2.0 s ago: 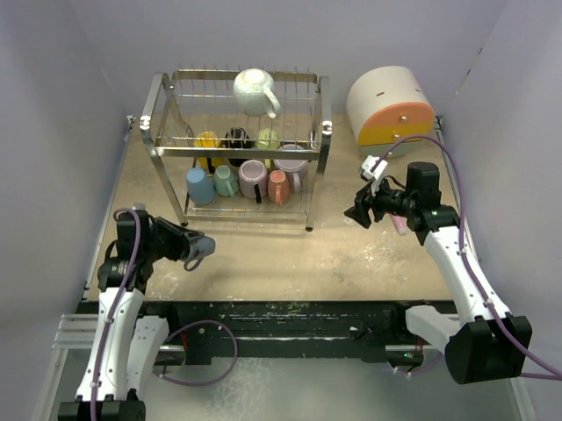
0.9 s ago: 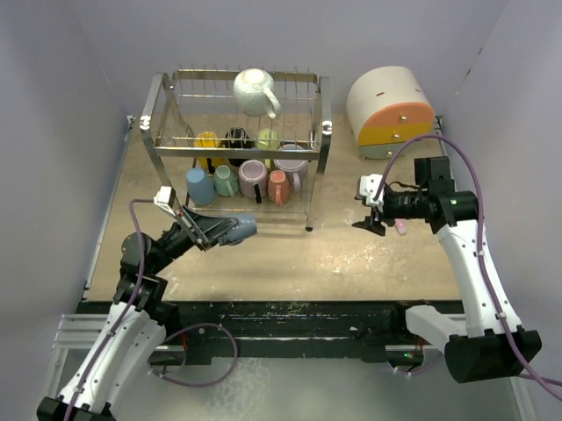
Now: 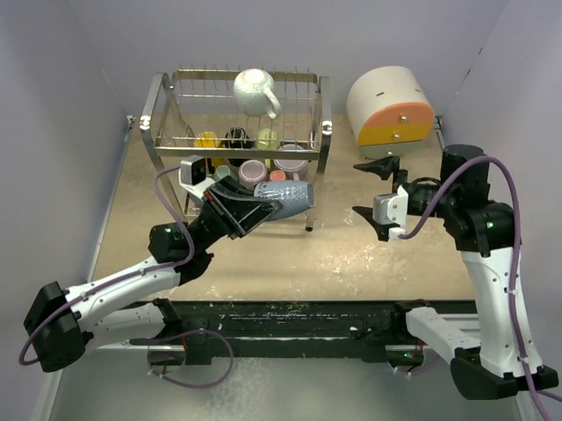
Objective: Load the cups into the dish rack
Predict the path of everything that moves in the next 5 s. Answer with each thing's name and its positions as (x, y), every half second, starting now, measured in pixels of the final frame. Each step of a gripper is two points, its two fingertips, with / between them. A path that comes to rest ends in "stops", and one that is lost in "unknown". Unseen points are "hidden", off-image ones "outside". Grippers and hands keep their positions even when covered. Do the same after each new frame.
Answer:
grey-blue patterned mug: (284, 199) (298, 184) (299, 185) (301, 185) (300, 158) (289, 131) (266, 110) (261, 104) (265, 107) (271, 106) (275, 105)
robot's left gripper: (282, 199)/(280, 201) (295, 184)/(293, 186) (303, 184)/(301, 186) (301, 183)/(297, 186) (274, 177)/(256, 196) (241, 194)/(250, 208) (218, 224)/(237, 235) (216, 229)/(235, 238) (216, 231)/(236, 240) stops
robot's right gripper: (352, 206)/(353, 168) (323, 195)/(325, 159) (306, 192)/(306, 177) (304, 190)/(303, 184) (305, 187)/(305, 182) (285, 115)/(287, 110) (265, 123)/(267, 120) (274, 121)/(276, 118) (278, 124)/(280, 121) (287, 122)/(289, 119) (288, 121)/(291, 118)

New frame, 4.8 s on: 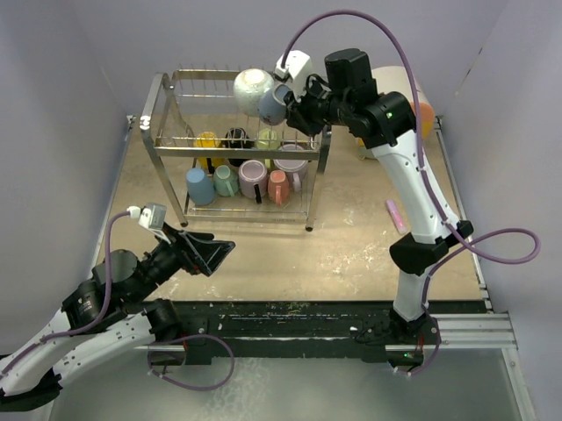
grey-blue patterned mug: (275, 104) (274, 106) (273, 109) (271, 112) stops
robot's left gripper: (215, 234)/(234, 242) (214, 235)/(233, 243) (214, 236)/(233, 244) (213, 237)/(232, 244) (213, 237)/(231, 245) (212, 238)/(231, 245) (217, 236)/(238, 247) (229, 228)/(256, 242) (229, 248)/(257, 256) (202, 244)/(230, 237) (156, 216)/(191, 208)
robot's right gripper: (289, 121)/(291, 118) (290, 120)/(292, 117) (290, 121)/(292, 117) (289, 124)/(290, 120) (287, 126)/(289, 121) (285, 128)/(292, 113) (292, 123)/(307, 88) (352, 108)/(383, 70) (373, 159)/(404, 139) (369, 190)/(395, 178) (371, 177)/(398, 165)

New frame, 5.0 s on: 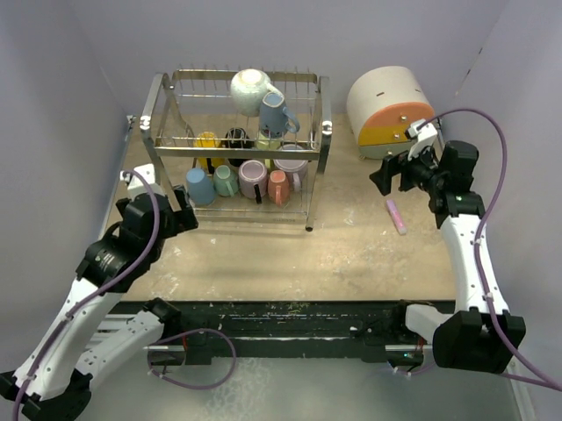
robot's left gripper: (155, 215)/(191, 208) (127, 219)/(155, 203) (128, 205)/(155, 190) (124, 195)/(153, 182) (125, 197)/(154, 184) stops
robot's right gripper: (372, 175)/(399, 162) (373, 168)/(401, 155) (371, 168)/(399, 155) (379, 158)/(410, 150) stops

